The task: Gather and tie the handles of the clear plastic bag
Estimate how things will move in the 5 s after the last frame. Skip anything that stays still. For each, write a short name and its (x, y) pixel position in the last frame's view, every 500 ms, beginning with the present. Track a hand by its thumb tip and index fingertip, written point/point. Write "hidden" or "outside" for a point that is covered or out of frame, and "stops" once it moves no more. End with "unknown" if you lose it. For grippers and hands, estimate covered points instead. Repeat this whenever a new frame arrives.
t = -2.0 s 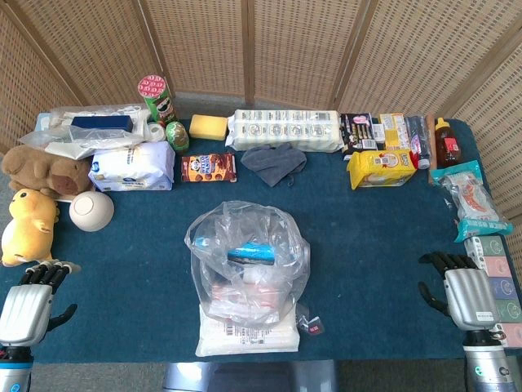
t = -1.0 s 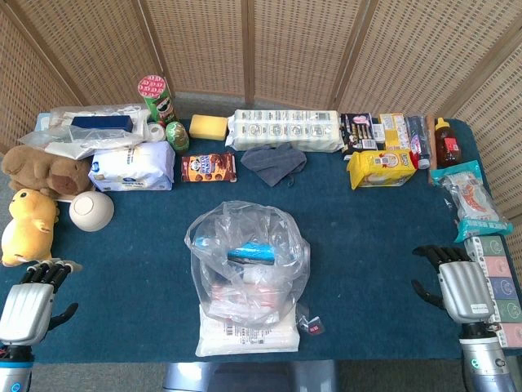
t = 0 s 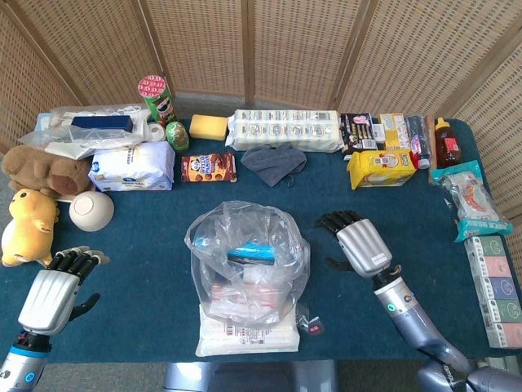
left robot hand: (98, 296)/(108, 260) (98, 288)/(109, 252) (96, 286)/(106, 250) (91, 287)/(100, 250) (92, 288)/(101, 251) (95, 287)/(104, 252) (95, 287)/(105, 252) (97, 287)/(107, 251) (96, 286)/(106, 250) (95, 286)/(104, 250) (92, 288)/(102, 251)
right robot hand: (328, 261)/(316, 225) (298, 259)/(283, 226) (282, 256)/(265, 225) (274, 244)/(270, 228) (282, 230)/(287, 219) (298, 225)/(296, 205) (299, 240)/(290, 205) (305, 243)/(305, 209) (304, 238)/(311, 212) (301, 240)/(306, 218) (281, 245)/(288, 222)

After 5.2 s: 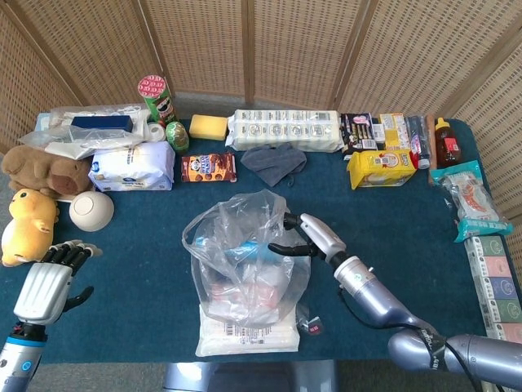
left robot hand: (91, 288)/(101, 252) (89, 289)/(98, 252) (91, 289)/(101, 252) (96, 290)/(106, 254) (98, 289)/(108, 253) (99, 289)/(108, 253) (97, 290)/(107, 254) (99, 290)/(109, 254) stops
right robot hand: (269, 246)/(278, 224) (252, 234)/(258, 217) (270, 201)/(248, 224) (316, 201)/(283, 242) (312, 207)/(287, 251) (319, 199)/(286, 235) (323, 194)/(278, 211) (326, 195)/(274, 206) (324, 199)/(277, 232) (319, 204)/(283, 237) (315, 209)/(287, 218)

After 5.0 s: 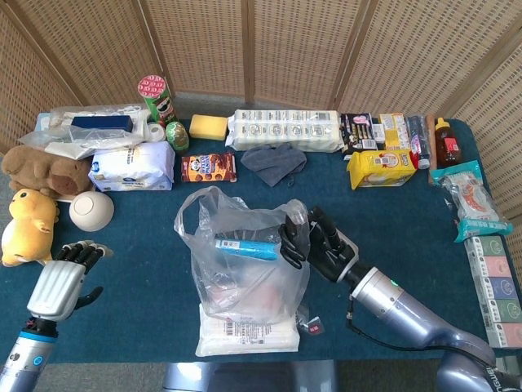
clear plastic bag with groceries: (246, 255) (245, 252) (247, 252) (250, 252) (254, 253) (253, 255) (255, 256) stops
left robot hand: (102, 288)/(113, 252) (115, 276)/(130, 243) (144, 247)/(162, 214) (179, 233)/(209, 194) (204, 229)/(231, 208) (219, 225)/(244, 206) (229, 215)/(252, 193) (238, 209)/(264, 180) (248, 208)/(277, 179) (263, 207)/(295, 178) (279, 210)/(312, 182)
right robot hand: (315, 209)/(287, 218) (324, 207)/(301, 206) (333, 203)/(311, 202) (340, 202)/(316, 203) (340, 202)/(316, 203) (331, 214)/(296, 216) (318, 228)/(273, 234) (306, 231)/(260, 232) (294, 226)/(251, 224) (288, 225)/(249, 223) (286, 224)/(249, 222)

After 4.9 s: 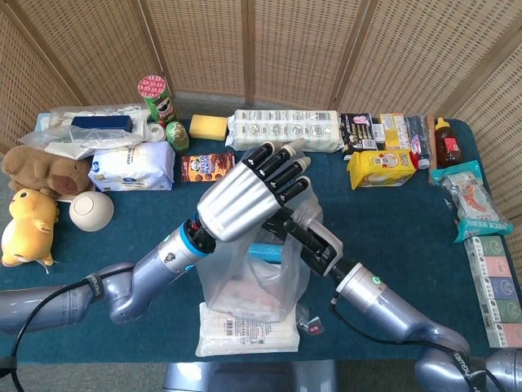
clear plastic bag with groceries: (257, 254) (258, 255) (258, 255) (257, 255) (257, 255) (256, 254) (256, 254) (258, 256) (260, 254) (265, 250) (269, 245)
left robot hand: (277, 209)/(309, 181) (286, 214)/(321, 185) (287, 211)/(324, 180) (285, 209)/(323, 177) (284, 208)/(322, 174) (279, 203)/(316, 168) (272, 198)/(312, 163) (257, 197)/(299, 156) (224, 204)/(264, 156) (159, 223)/(184, 172) (117, 247)/(131, 195)
right robot hand: (286, 224)/(249, 222) (286, 224)/(249, 222) (285, 226)/(246, 229) (281, 229)/(240, 241) (284, 224)/(242, 242) (286, 220)/(247, 248) (293, 215)/(257, 252) (302, 206)/(271, 252) (303, 204)/(279, 246) (300, 207)/(292, 223) (299, 207)/(297, 194)

